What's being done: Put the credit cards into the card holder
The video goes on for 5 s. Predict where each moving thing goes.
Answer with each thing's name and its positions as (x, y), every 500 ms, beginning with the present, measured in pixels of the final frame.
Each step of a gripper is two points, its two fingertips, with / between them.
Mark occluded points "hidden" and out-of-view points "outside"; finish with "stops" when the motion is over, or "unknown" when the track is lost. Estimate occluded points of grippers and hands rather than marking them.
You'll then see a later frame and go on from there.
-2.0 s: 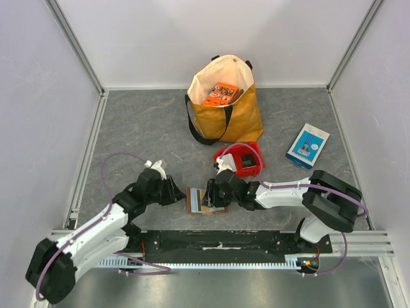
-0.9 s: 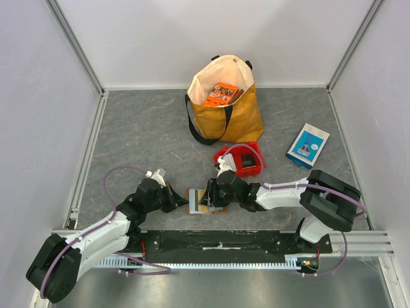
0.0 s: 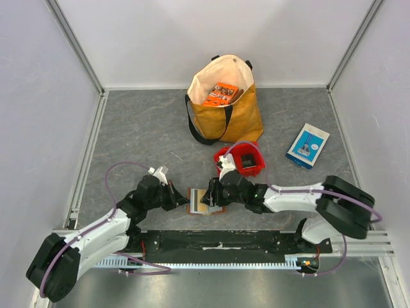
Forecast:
brown card holder: (207, 201) (208, 200) (209, 200) (209, 200) (209, 200) (209, 200) (209, 200) (201, 201) (197, 201) stops
gold credit card: hidden hidden hidden hidden hidden hidden hidden (250, 152) (238, 161) (218, 167) (211, 164)
robot's left gripper: (189, 201)/(189, 201) (190, 197)/(190, 197) (190, 198)/(190, 198) (190, 198)/(190, 198) (191, 198)/(191, 198) (190, 199)/(190, 199) (191, 199)/(191, 199) (188, 198)/(190, 197) (182, 187)/(188, 185) (200, 177)/(204, 175) (208, 173)/(210, 172)
robot's right gripper: (202, 200)/(210, 199) (223, 161)/(238, 157) (238, 164)/(247, 154) (243, 167)/(248, 160) (244, 170)/(248, 164) (246, 167)/(249, 164) (246, 165)/(246, 165) (249, 153)/(249, 153) (245, 153)/(245, 153) (225, 166)/(225, 166) (221, 162)/(221, 162)

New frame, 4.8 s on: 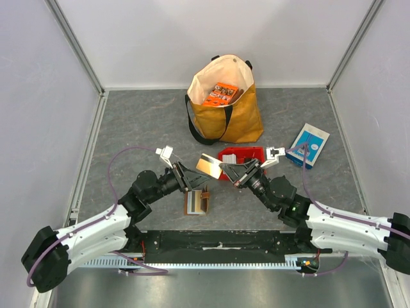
brown card holder: (197, 201) (196, 201) (195, 201) (195, 201) (195, 201) (195, 201) (195, 201) (195, 201) (195, 201) (201, 200) (209, 200)
gold credit card: (197, 201) (197, 201) (197, 201) (197, 201) (197, 201) (197, 201) (197, 201) hidden hidden (202, 201) (209, 200)
gold credit card: (209, 166) (212, 162) (211, 164) (210, 167) (212, 178) (212, 183) (212, 185) (204, 188) (193, 192) hidden hidden
robot's left gripper: (208, 177)/(211, 176) (207, 171)/(209, 170) (207, 170)/(208, 169) (209, 169)/(209, 169) (210, 186)/(210, 186) (208, 187)/(208, 187) (208, 189)/(208, 189) (184, 180)/(192, 179) (158, 192)/(170, 186) (161, 193)/(173, 187) (173, 193)/(184, 189)
robot's right gripper: (221, 164)/(221, 164) (223, 161)/(223, 161) (222, 164)/(222, 164) (220, 166)/(224, 167) (215, 159)/(223, 155) (215, 183)/(219, 177) (215, 185)/(215, 185) (216, 180)/(216, 180) (188, 195)/(188, 195) (194, 191)/(194, 191) (210, 186)/(210, 186)

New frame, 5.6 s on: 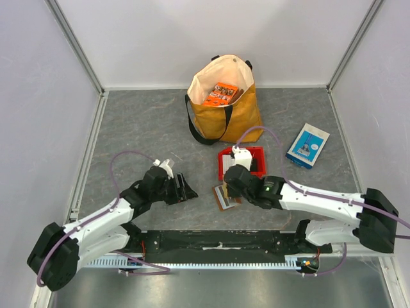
brown card holder: (227, 196) (234, 195) (240, 195) (243, 194) (247, 193) (248, 193) stops
gold credit card: (226, 196) (233, 196) (240, 196) (243, 195) (247, 194) (248, 194) (249, 193) (248, 192) hidden hidden hidden
gold credit card: (227, 191) (236, 186) (243, 182) (246, 182) (248, 182) (250, 182) stops
robot's left gripper: (186, 198)/(197, 195) (203, 199)/(216, 198) (215, 199)/(227, 197) (229, 199)/(236, 197) (234, 201)/(234, 201) (233, 204)/(240, 202) (239, 204)/(244, 202) (234, 200)/(236, 199) (244, 194)/(251, 193) (236, 197)/(245, 195) (237, 195)/(244, 192)
robot's right gripper: (228, 185)/(228, 185) (238, 181)/(238, 181) (246, 182)/(246, 182) (248, 181)/(248, 181) (250, 181)/(250, 181) (253, 181)/(253, 181) stops

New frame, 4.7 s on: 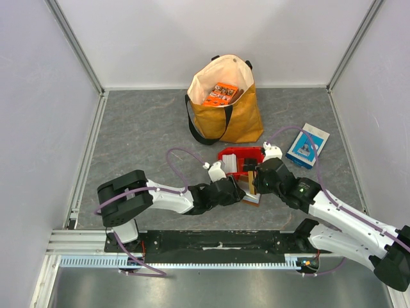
brown card holder: (249, 191) (250, 190) (250, 190) (250, 190) (241, 196) (221, 201) (205, 199) (204, 198) (209, 198) (215, 198) (219, 197)
gold credit card: hidden hidden hidden hidden (238, 198) (221, 201) hidden hidden hidden (213, 201) (218, 201)
gold credit card: (252, 183) (252, 183) (252, 183) (252, 183) (248, 187) (239, 191) (222, 198) (213, 197) (219, 196) (229, 196) (233, 196)
robot's left gripper: (236, 195)/(245, 193) (238, 194)/(245, 191) (239, 191)/(245, 188) (243, 189)/(243, 189) (239, 193)/(239, 193) (213, 197)/(213, 197) (206, 191)/(206, 191) (206, 190)/(206, 190) (206, 190)/(206, 190) (199, 188)/(209, 190) (190, 202)/(200, 200)
robot's right gripper: (254, 182)/(254, 182) (254, 182)/(254, 182) (254, 182)/(254, 182) (254, 183)/(254, 183) (252, 186)/(252, 186) (239, 190)/(239, 190) (223, 196)/(223, 196) (213, 196)/(213, 196) (218, 193)/(218, 193) (232, 196)/(232, 196) (235, 195)/(235, 195)

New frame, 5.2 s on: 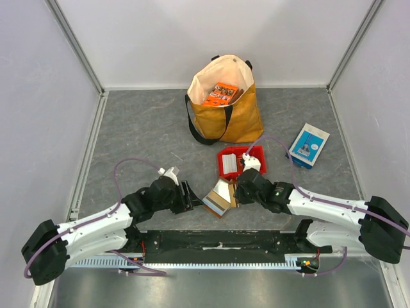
brown card holder: (219, 198) (219, 198) (221, 197) (208, 188) (208, 197) (212, 205) (211, 205) (212, 205) stops
gold credit card: (233, 196) (234, 196) (234, 195) (229, 198) (221, 198) (218, 201) stops
robot's left gripper: (194, 206)/(203, 203) (203, 209)/(210, 205) (210, 203)/(210, 203) (198, 193)/(198, 193) (196, 198)/(196, 198) (194, 203)/(194, 203) stops
robot's right gripper: (235, 195)/(235, 195) (236, 194)/(236, 194) (236, 193)/(236, 193) (232, 197)/(232, 197) (220, 197)/(220, 197) (218, 197)/(218, 197) (219, 207)/(219, 207) (219, 202)/(219, 202) stops

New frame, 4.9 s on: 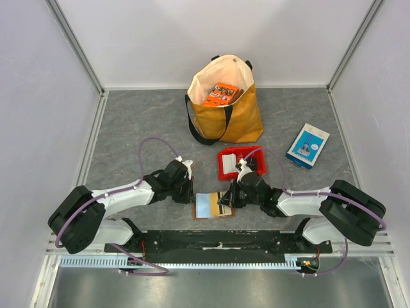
gold credit card: (218, 203) (216, 204) (213, 205) (211, 206) (208, 206) (206, 206) (204, 207) (206, 207) stops
robot's right gripper: (219, 202)/(219, 202) (217, 204)/(217, 204) (211, 205)/(211, 205) (213, 206)/(220, 206) (209, 209)/(211, 209) (207, 207)/(213, 206) (209, 204)/(209, 204) (206, 204)/(213, 201) (227, 158)/(242, 157) (227, 165)/(242, 165) (233, 168)/(248, 166)

